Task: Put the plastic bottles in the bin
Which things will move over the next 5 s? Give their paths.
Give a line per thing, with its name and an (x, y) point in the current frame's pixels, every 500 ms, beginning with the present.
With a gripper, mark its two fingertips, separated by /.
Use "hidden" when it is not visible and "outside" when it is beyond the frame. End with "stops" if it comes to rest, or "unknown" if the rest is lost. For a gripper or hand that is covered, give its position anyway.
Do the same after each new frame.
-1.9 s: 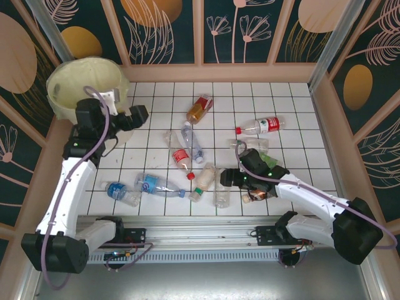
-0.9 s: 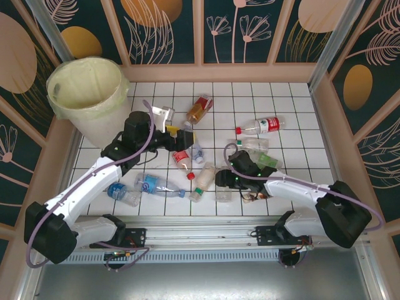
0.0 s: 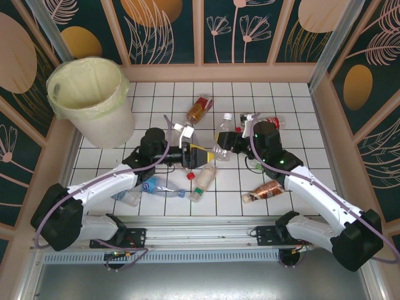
clear bottle with white cap: (224, 137) (221, 135) (220, 134) (222, 130) (206, 112) (168, 73) (115, 51) (88, 61) hidden hidden hidden
robot's left gripper: (206, 151)/(213, 155) (214, 151)/(221, 154) (218, 147)/(222, 150) (219, 147)/(223, 148) (207, 127)/(214, 128) (170, 90)/(181, 90) (116, 68)/(130, 66) (87, 76)/(101, 71) (86, 93)/(100, 86) (87, 99)/(106, 90) (72, 88)/(96, 77)
robot's right gripper: (218, 135)/(228, 135) (214, 131)/(222, 131) (213, 132)/(221, 132) (213, 133)/(224, 131) (223, 133)/(238, 129) (229, 136)/(246, 130) (227, 135)/(244, 129) (226, 137)/(243, 132) (227, 140)/(244, 136) stops

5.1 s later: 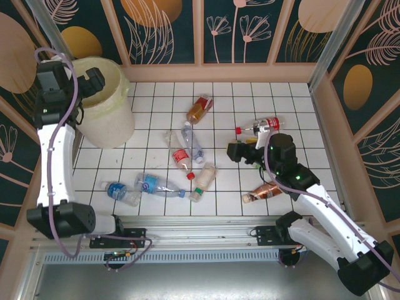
brown coffee bottle: (263, 191) (263, 191) (263, 191) (263, 191) (263, 191) (263, 191) (262, 190) (259, 187) (256, 182) (255, 180) (253, 172)
robot's left gripper: (71, 85)/(95, 74) (130, 96)/(152, 95) (183, 128)/(200, 136) (189, 128)/(204, 136) (191, 127)/(205, 135) (191, 128)/(206, 136) (192, 128)/(206, 137) (193, 129)/(207, 138) (192, 131)/(206, 138) (194, 130)/(207, 137) (196, 135)/(208, 140)
robot's right gripper: (229, 144)/(246, 141) (234, 154)/(252, 155) (241, 166)/(261, 173) (252, 171)/(272, 184) (259, 177)/(279, 193) (260, 183)/(280, 198) (257, 184)/(275, 199) (250, 179)/(266, 190) (252, 176)/(266, 186) (254, 173)/(265, 180) (252, 168)/(263, 173)

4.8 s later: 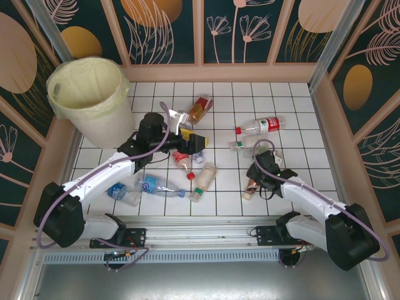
brown coffee bottle: (255, 179) (249, 163) (239, 139) (237, 137) (234, 135) (233, 133) (232, 133) (232, 133) (193, 109) (144, 79) (104, 59)
robot's left gripper: (195, 134)/(208, 140) (204, 141)/(215, 146) (216, 145)/(225, 151) (226, 145)/(232, 148) (228, 145)/(233, 148) (229, 143)/(234, 146) (230, 144)/(234, 147) (231, 146)/(234, 148) (225, 140)/(229, 142) (177, 88)/(183, 88) (101, 80)/(109, 77)
robot's right gripper: (253, 171)/(264, 177) (245, 153)/(256, 156) (234, 131)/(243, 132) (230, 128)/(239, 128) (229, 127)/(238, 127) (228, 126)/(237, 125) (227, 125)/(236, 124) (227, 125)/(235, 125) (224, 126)/(239, 124) (226, 132)/(242, 125) (225, 134)/(241, 128)

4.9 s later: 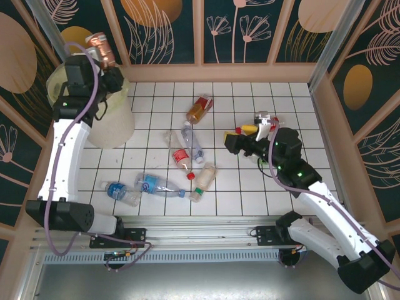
brown coffee bottle: (106, 56) (98, 72) hidden hidden hidden hidden hidden hidden hidden hidden hidden
beige-label bottle with green neck band: (204, 182) (204, 182) (204, 182) (204, 182) (203, 181) (201, 180) (208, 172) (220, 149) (219, 141) (222, 138) (213, 118)
robot's left gripper: (110, 76)/(117, 73) (92, 91)/(99, 87) (81, 94)/(104, 84) (106, 94)/(131, 91) (138, 120)/(157, 122) (143, 122)/(161, 124) (153, 127)/(169, 130) (194, 145)/(202, 150) (222, 149)/(225, 153) (226, 150)/(228, 152) (217, 131)/(221, 133)
robot's right gripper: (225, 134)/(242, 128) (223, 138)/(239, 134) (216, 153)/(232, 154) (211, 164)/(229, 169) (195, 168)/(213, 172) (196, 166)/(211, 167) (203, 162)/(215, 162) (217, 127)/(227, 128) (218, 120)/(227, 120) (221, 118)/(231, 119) (229, 121)/(244, 120)

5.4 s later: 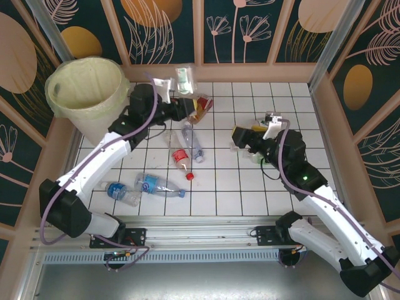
beige-label bottle with green neck band: (187, 89) (133, 67) (102, 57) hidden hidden hidden hidden hidden hidden hidden hidden
slim bluish clear bottle: (193, 143) (193, 143) (193, 143) (193, 143) (193, 143) (193, 143) (193, 143) (193, 142) (197, 140) (205, 139) (202, 142)
robot's left gripper: (189, 102)/(195, 102) (133, 81)/(141, 79) (94, 79)/(103, 74) (89, 91)/(100, 84) (81, 93)/(102, 80) (104, 97)/(127, 91) (139, 121)/(156, 121) (157, 126)/(172, 126) (164, 128)/(178, 127) (186, 134)/(196, 131) (194, 131)/(201, 127)
robot's right gripper: (235, 127)/(252, 127) (233, 141)/(251, 142) (232, 145)/(249, 146) (223, 156)/(238, 155) (209, 152)/(222, 148) (198, 140)/(211, 136) (188, 147)/(201, 142) (191, 149)/(202, 145) (199, 151)/(209, 148) (204, 145)/(213, 142) (202, 149)/(209, 146)

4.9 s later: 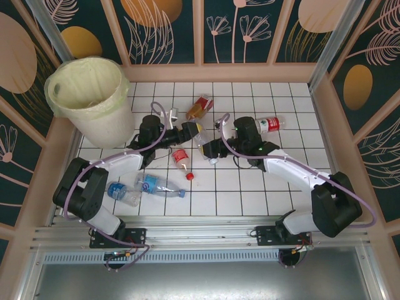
slim bluish clear bottle: (202, 142) (202, 143) (174, 110) (146, 76) (94, 74) hidden hidden (96, 88) stops
small blue-label bottle with white cap: (122, 193) (122, 193) (122, 193) (122, 193) (122, 193) (122, 193) (122, 193) (122, 193) (122, 193) (120, 195) (112, 201)
robot's left gripper: (193, 132)/(201, 128) (194, 129)/(200, 126) (191, 120)/(197, 117) (128, 64)/(142, 60) (71, 60)/(87, 54) (74, 75)/(89, 71) (72, 82)/(97, 75) (83, 88)/(108, 80) (118, 112)/(135, 108) (121, 115)/(138, 111) (127, 119)/(142, 115)
robot's right gripper: (202, 148)/(209, 145) (201, 149)/(208, 146) (200, 150)/(212, 143) (209, 151)/(225, 145) (212, 162)/(228, 158) (197, 168)/(211, 164) (186, 174)/(199, 168) (182, 191)/(190, 180) (176, 198)/(182, 187) (175, 200)/(178, 192) (178, 195)/(181, 189)

